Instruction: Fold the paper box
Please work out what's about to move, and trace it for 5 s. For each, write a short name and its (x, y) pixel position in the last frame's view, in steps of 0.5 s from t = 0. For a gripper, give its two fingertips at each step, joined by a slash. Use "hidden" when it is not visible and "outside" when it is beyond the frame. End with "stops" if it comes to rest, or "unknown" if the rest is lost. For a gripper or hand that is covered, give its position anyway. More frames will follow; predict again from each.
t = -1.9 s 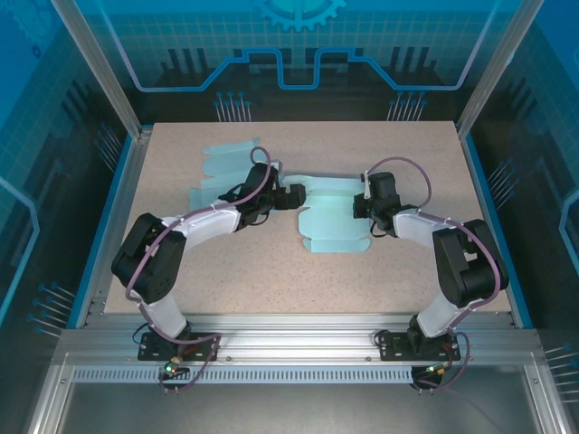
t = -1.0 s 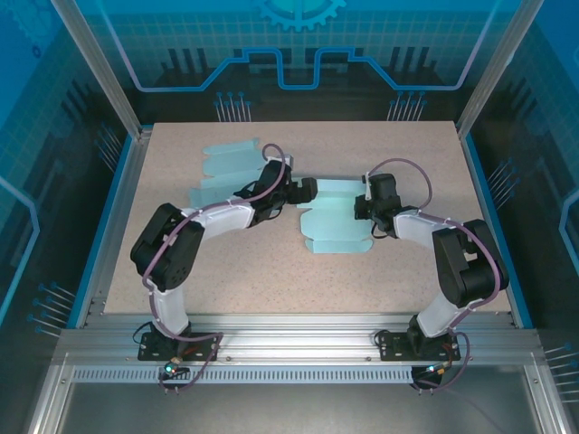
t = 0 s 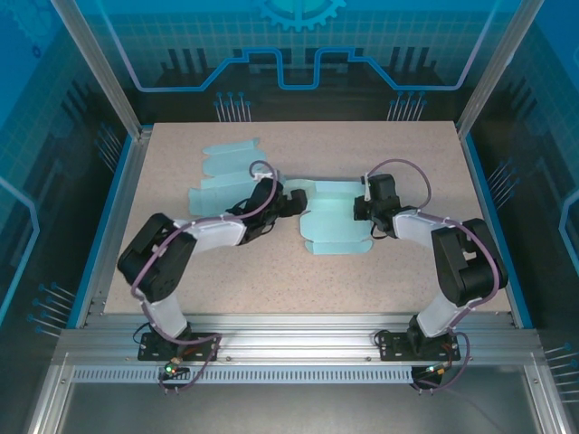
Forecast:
robot's left gripper: (272, 200)/(300, 195) (274, 220)/(294, 213) (291, 212)/(309, 207) (289, 213)/(309, 207) (294, 213)/(312, 208) (299, 210)/(312, 208) (311, 203)/(323, 202) (299, 213)/(315, 213) (271, 195)/(291, 197) (249, 179)/(268, 180) (267, 181)/(285, 185)

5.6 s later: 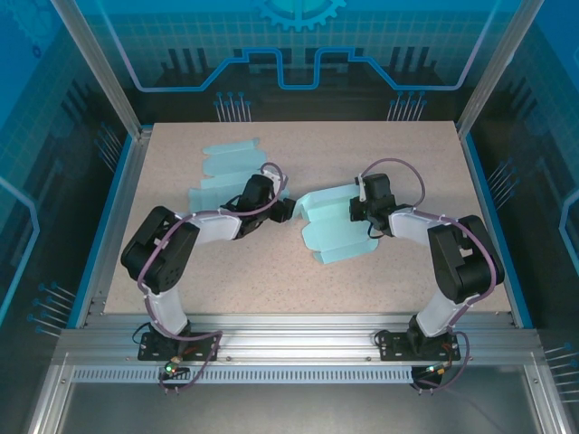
light blue paper box: (337, 222) (337, 222) (339, 222) (337, 221) (335, 219) (331, 217) (326, 214) (319, 214) (314, 213) (309, 211) (316, 214)
robot's left gripper: (274, 198)/(291, 204) (282, 202)/(299, 209) (290, 204)/(308, 213) (290, 207)/(307, 219) (298, 197)/(314, 209) (303, 190)/(313, 197) (304, 190)/(306, 191) (295, 186)/(298, 187) (284, 182)/(286, 182) (281, 186)/(283, 186) (283, 192)/(285, 192)
robot's right gripper: (356, 204)/(357, 204) (356, 204)/(357, 204) (356, 204)/(357, 204) (356, 204)/(357, 204) (355, 204)/(357, 204) (355, 203)/(356, 203) (352, 204)/(354, 204) (345, 204)/(347, 204) (335, 200)/(336, 200) (334, 195)/(336, 195) (339, 190)/(341, 190)

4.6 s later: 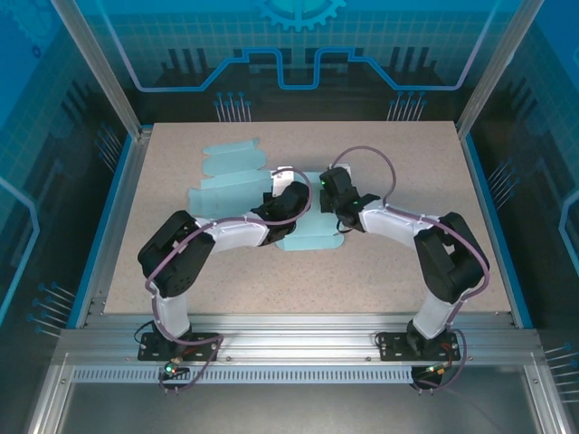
light blue paper box: (308, 211) (318, 214) (319, 217) (310, 207) (302, 221) (296, 242) (297, 237) (299, 229) (306, 225) (313, 221) (313, 221)
robot's left gripper: (279, 187)/(282, 187) (284, 192)/(287, 192) (286, 195)/(289, 194) (281, 186)/(283, 186) (283, 190)/(285, 190) (292, 213)/(293, 214) (298, 212)/(299, 214) (299, 207)/(299, 209) (307, 192)/(310, 205) (316, 176)/(322, 200) (292, 154)/(319, 175)
robot's right gripper: (334, 194)/(335, 194) (341, 189)/(342, 190) (341, 193)/(342, 194) (338, 199)/(360, 200) (340, 192)/(373, 194) (360, 188)/(391, 196) (358, 197)/(387, 206) (362, 197)/(391, 207) (368, 194)/(397, 205) stops

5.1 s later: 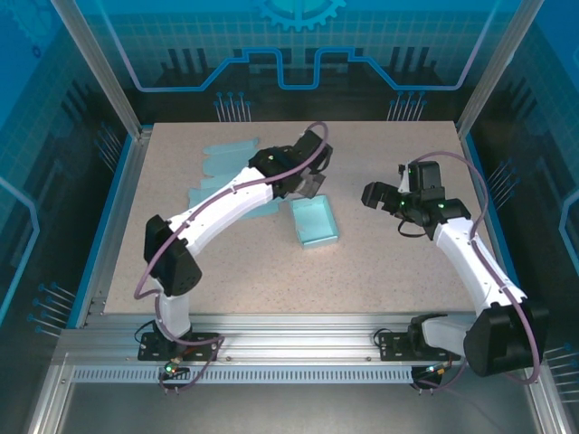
light blue paper box: (313, 221) (312, 221) (308, 219) (310, 201) (322, 202) (321, 207) (319, 209) (319, 209) stops
robot's left gripper: (280, 163)/(309, 179) (279, 189)/(293, 194) (298, 179)/(300, 181) (322, 177)/(322, 178) (339, 177)/(339, 179) (335, 191)/(335, 194) (334, 182)/(335, 198) (292, 151)/(310, 182) (262, 184)/(287, 199) (271, 184)/(292, 194) (279, 184)/(295, 192)
robot's right gripper: (368, 195)/(397, 205) (366, 195)/(395, 205) (368, 196)/(397, 205) (368, 197)/(397, 206) (367, 200)/(396, 207) (369, 202)/(397, 207) (365, 202)/(394, 206) (362, 204)/(387, 203) (353, 200)/(376, 193) (347, 194)/(366, 187) (347, 190)/(356, 187)

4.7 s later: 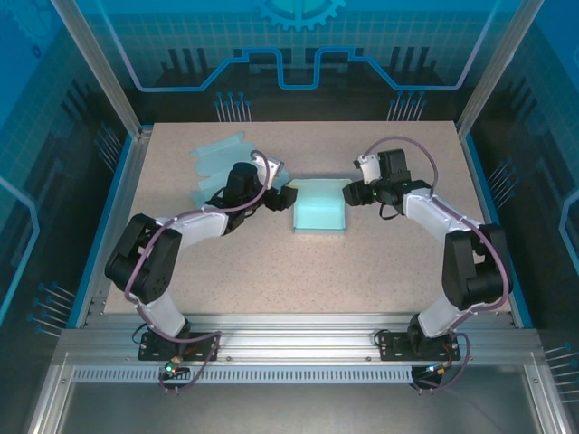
light blue paper box: (319, 206) (318, 203) (327, 205) (322, 203) (317, 201) (315, 198) (316, 197) (315, 198) (317, 194) stops
robot's left gripper: (274, 180)/(294, 190) (283, 186)/(293, 192) (301, 195)/(303, 197) (295, 185)/(306, 186) (284, 192)/(306, 194) (267, 182)/(290, 188) (280, 170)/(294, 180) (288, 173)/(292, 177) (293, 177)/(293, 177) (295, 178)/(295, 178) (294, 186)/(294, 186)
robot's right gripper: (346, 192)/(362, 186) (348, 189)/(353, 187) (348, 188)/(349, 188) (347, 198)/(348, 198) (348, 198)/(348, 197) (348, 197)/(349, 197) (348, 198)/(348, 198) (347, 198)/(347, 198) (346, 192)/(347, 192) (345, 179)/(345, 179) (340, 182)/(340, 182)

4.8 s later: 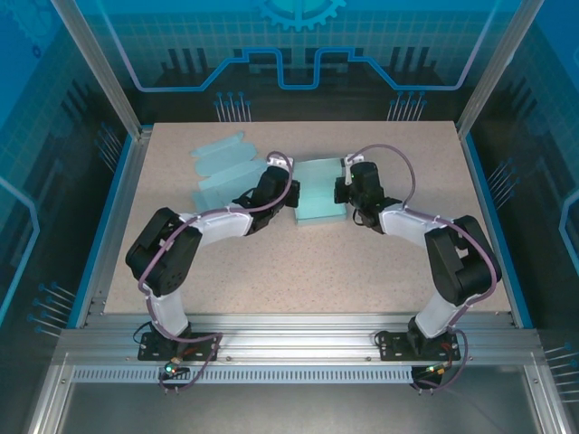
light blue paper box: (319, 191) (320, 193) (321, 196) (318, 203) (316, 211) (316, 211) (318, 212) (318, 213) stops
robot's left gripper: (293, 183)/(293, 183) (295, 189)/(296, 189) (298, 195)/(299, 195) (292, 215)/(304, 216) (280, 217)/(308, 220) (278, 219)/(307, 226) (276, 190)/(309, 194) (269, 193)/(301, 195) (269, 208)/(298, 211) (269, 218)/(293, 219) (274, 217)/(294, 216)
robot's right gripper: (340, 180)/(340, 180) (341, 186)/(341, 186) (342, 192)/(343, 192) (342, 211)/(342, 211) (340, 214)/(344, 213) (334, 218)/(355, 212) (342, 192)/(376, 187) (335, 193)/(366, 190) (334, 209)/(363, 206) (334, 216)/(361, 214) (333, 210)/(360, 211)

